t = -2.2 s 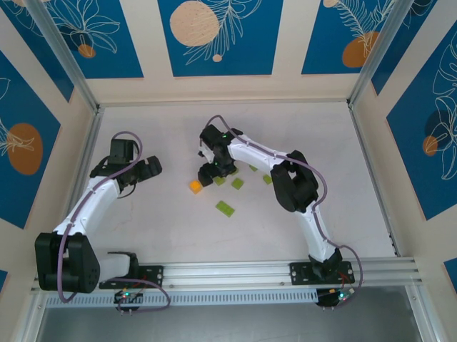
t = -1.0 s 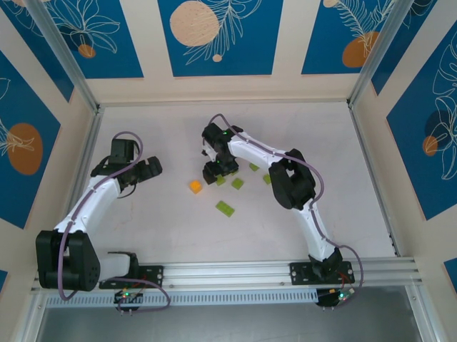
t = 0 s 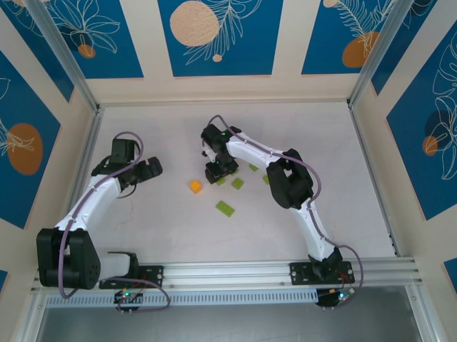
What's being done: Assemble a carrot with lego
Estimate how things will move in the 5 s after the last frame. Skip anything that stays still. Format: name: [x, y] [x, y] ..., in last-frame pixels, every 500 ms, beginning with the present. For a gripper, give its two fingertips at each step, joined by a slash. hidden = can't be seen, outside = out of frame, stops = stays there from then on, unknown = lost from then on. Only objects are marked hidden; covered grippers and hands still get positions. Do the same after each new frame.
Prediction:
long green lego brick: [218, 177] [217, 177] [211, 178] [204, 178] [198, 179] [197, 181] stops
robot's right gripper: [214, 181]/[224, 176] [215, 181]/[222, 177] [216, 183]/[222, 180] [203, 182]/[208, 179] [195, 182]/[200, 180] [194, 186]/[199, 183] stops

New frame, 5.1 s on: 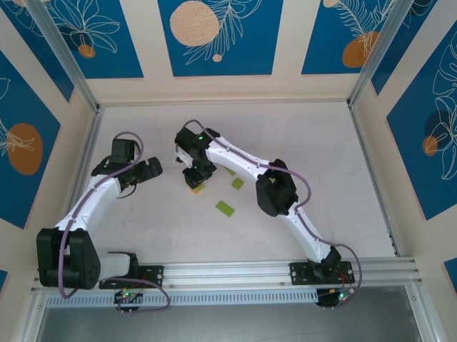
orange lego brick: [196, 187] [196, 188] [196, 188] [198, 186] [203, 183] [205, 182] [208, 182] stops
long green lego brick: [196, 184] [196, 184] [195, 184] [198, 183] [203, 179] [205, 179] stops
robot's right gripper: [195, 186]/[199, 183] [195, 188]/[200, 184] [195, 188]/[199, 184] [195, 187]/[200, 183] [208, 175]/[213, 172] [208, 181]/[214, 177] [207, 178]/[219, 170] [223, 157]/[237, 150] [226, 167]/[239, 160] [227, 172]/[238, 166] [229, 170]/[235, 167]

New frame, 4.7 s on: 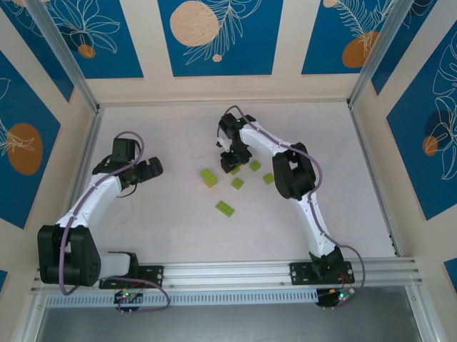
long green lego brick: [232, 167] [223, 165] [214, 166] [210, 171] [210, 174] [210, 175] [210, 176] [210, 176] [210, 176] [209, 175] [212, 172]
robot's right gripper: [229, 171]/[236, 167] [226, 166]/[233, 163] [208, 171]/[214, 168] [208, 175]/[214, 171] [209, 178]/[215, 175] [208, 179]/[215, 175] [209, 181]/[214, 177] [209, 181]/[215, 177] [209, 182]/[215, 178] [209, 181]/[215, 177] [209, 174]/[216, 170]

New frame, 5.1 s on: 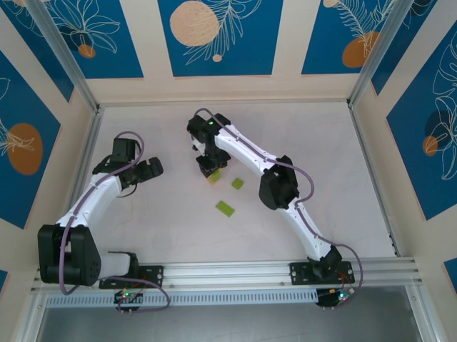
small square green lego brick: [238, 184] [238, 184] [238, 184] [238, 184] hidden hidden hidden [238, 184] [238, 183] [234, 165] [218, 160]
robot's right gripper: [210, 175]/[217, 171] [210, 180]/[221, 174] [209, 172]/[225, 163] [228, 195]/[242, 186] [223, 207]/[235, 198] [223, 206]/[234, 198] [231, 193]/[242, 185] [231, 187]/[243, 179] [235, 185]/[242, 181] [231, 168]/[238, 164] [214, 161]/[221, 157]

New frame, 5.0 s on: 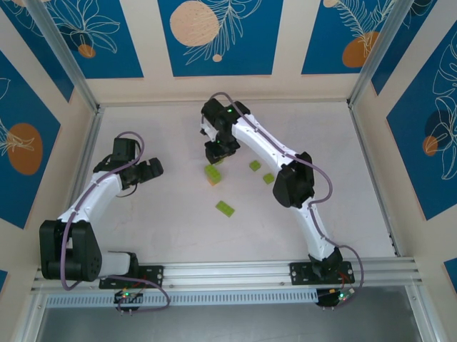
small square green lego brick: [218, 160] [215, 164] [215, 167] [214, 169] stops
robot's right gripper: [214, 161]/[221, 158] [212, 166]/[218, 162] [212, 169]/[218, 165] [210, 172]/[217, 169] [210, 173]/[217, 170] stops

